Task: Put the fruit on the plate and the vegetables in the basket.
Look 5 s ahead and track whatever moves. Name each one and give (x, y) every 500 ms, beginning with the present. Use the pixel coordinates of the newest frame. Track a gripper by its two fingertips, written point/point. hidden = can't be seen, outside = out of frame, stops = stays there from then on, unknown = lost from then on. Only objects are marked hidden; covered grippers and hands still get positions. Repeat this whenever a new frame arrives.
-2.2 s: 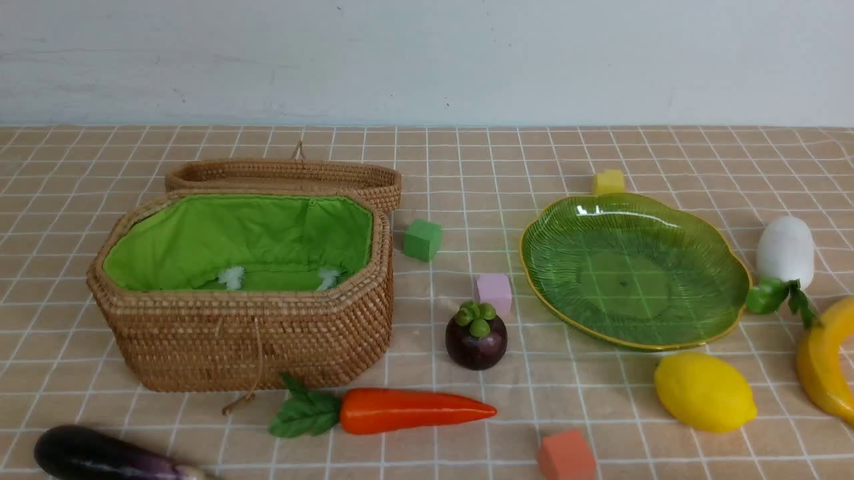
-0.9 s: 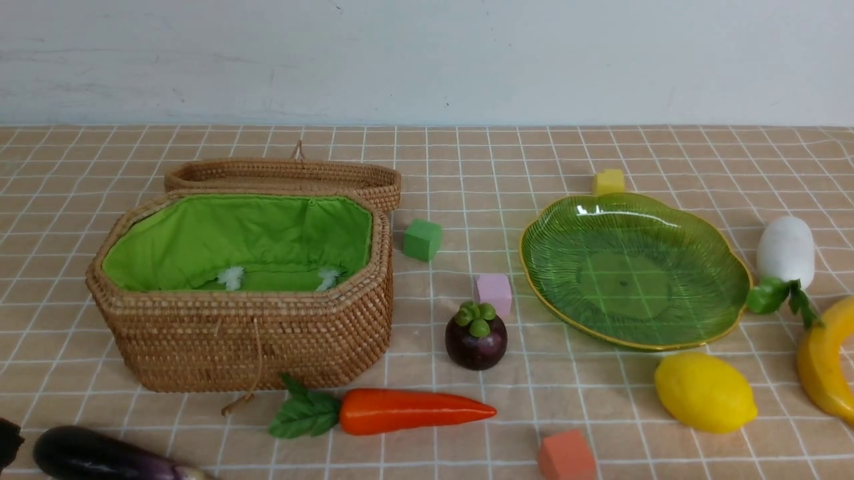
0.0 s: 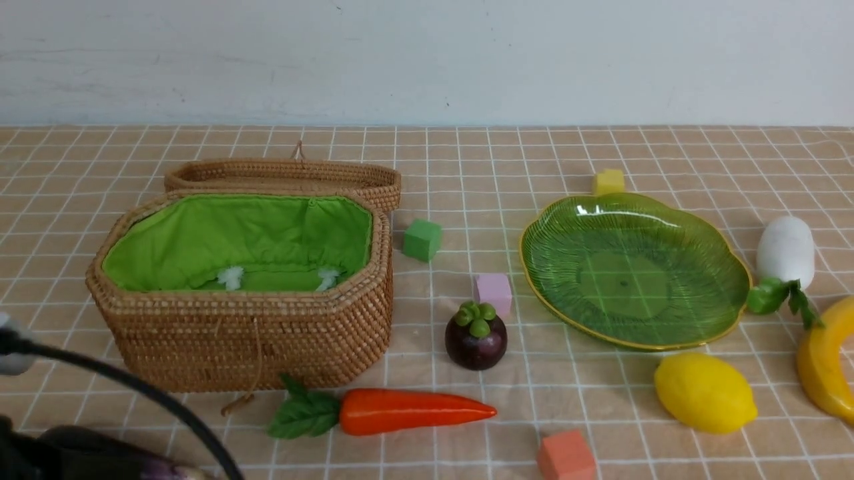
purple eggplant: (113, 459) (113, 459) (112, 459) (99, 461) (90, 405) (186, 212) (251, 245) (291, 285) hidden hidden hidden
orange carrot with leaves: (386, 411) (386, 411) (386, 411) (386, 411) (386, 411) (386, 411) (386, 411) (386, 411) (386, 411) (362, 365) (304, 251)
robot's left gripper: outside (103, 454)/(103, 454) (20, 463)/(58, 441) outside/(110, 447) outside/(45, 355) (234, 129)/(257, 183) (265, 148)/(277, 218) (421, 312)/(416, 349) (463, 393)/(457, 459) (438, 408)/(436, 436) (418, 279)/(417, 313)

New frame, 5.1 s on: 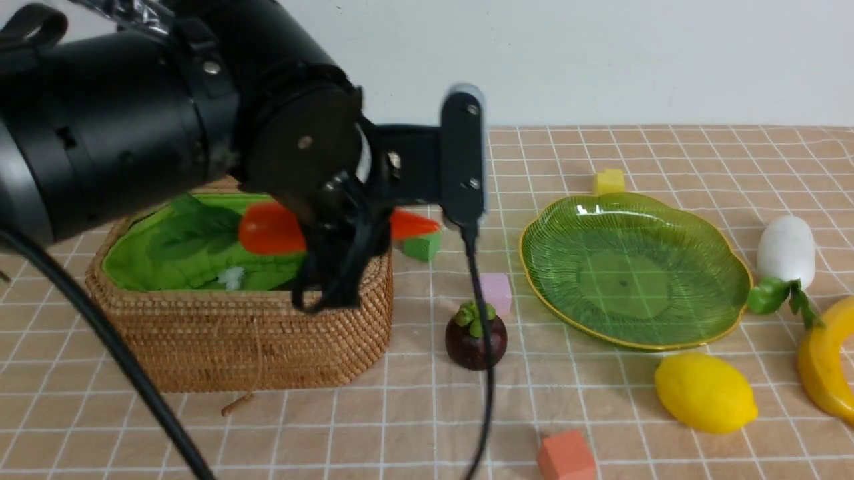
orange carrot with leaves: (292, 228) (263, 275) hidden hidden hidden hidden (258, 284) stops
dark purple mangosteen: (476, 337) (476, 337) (476, 337) (476, 337) (524, 324) (571, 311) (605, 298) (599, 295) stops
robot's left gripper: (373, 221)/(374, 254) (299, 159)/(316, 229) (469, 299)/(492, 318) (467, 297)/(504, 351) (461, 309)/(494, 356) (619, 233)/(667, 269) (608, 223)/(662, 263) (528, 74)/(528, 74) (244, 290)/(244, 290) (125, 359)/(125, 359) (108, 343)/(108, 343)
robot's right gripper: outside outside outside outside outside outside outside (789, 421)/(834, 411) (695, 387)/(756, 363) (666, 409)/(716, 381) (688, 439)/(739, 416)

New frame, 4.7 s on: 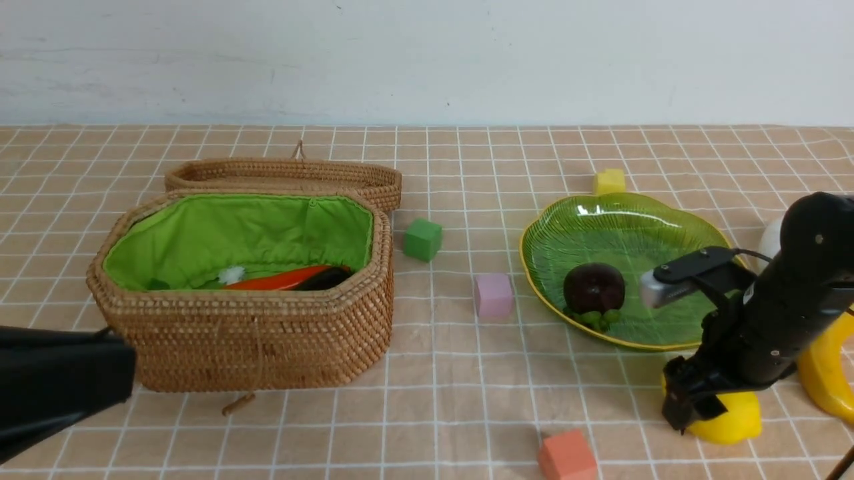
yellow lemon: (711, 403) (704, 361) (697, 320) (690, 279) (667, 287) (674, 288) stops
yellow banana: (830, 360) (830, 360) (830, 360) (830, 360) (830, 360) (833, 363) (810, 341) (684, 278) (585, 229) (594, 239) (604, 250)
white radish with leaves: (785, 265) (785, 265) (785, 265) (785, 265) (785, 265) (785, 265) (787, 265) (807, 275) (815, 276) (777, 242) (740, 208)
robot's left gripper: (122, 368)/(122, 368) (107, 322)/(107, 322) (110, 300)/(110, 300) (114, 305)/(114, 305) (117, 307)/(117, 307) (118, 307)/(118, 307) (117, 319)/(117, 319) (118, 317)/(118, 318) (118, 318)/(119, 319) (118, 318)/(119, 320) (105, 323)/(107, 325)
robot's right gripper: (670, 421)/(715, 394) (690, 354)/(751, 340) (653, 242)/(713, 235) (645, 273)/(701, 270) (793, 309)/outside (783, 371)/(836, 383) (776, 354)/(814, 369) (573, 210)/(600, 231) (600, 180)/(643, 210) (782, 225)/(838, 240) (784, 274)/(832, 283)

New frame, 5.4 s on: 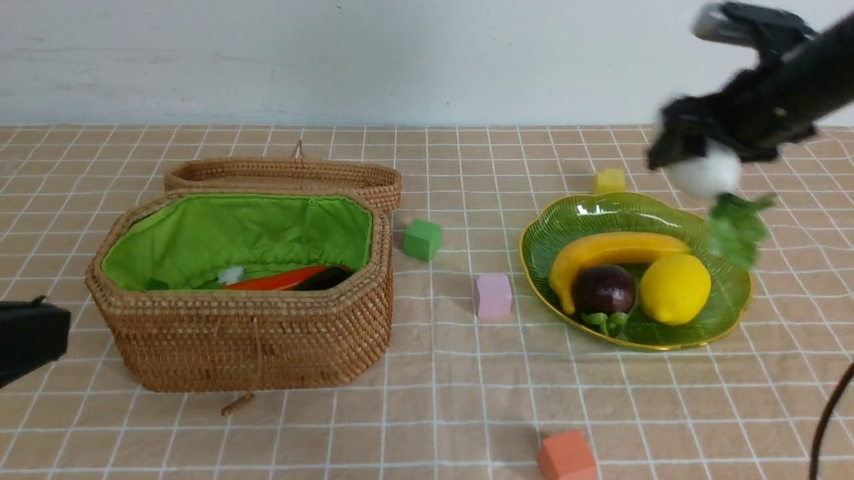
white radish with leaves: (710, 181) (284, 152) (233, 271) (239, 263) (244, 255) stops
robot's left gripper: (54, 328)/(56, 329) outside outside outside outside outside outside outside outside outside outside
robot's right gripper: (650, 162)/(693, 164) (243, 169)/(275, 130) (272, 190)/(310, 135) (643, 210)/(643, 210) (841, 447)/(842, 447) outside outside outside stops

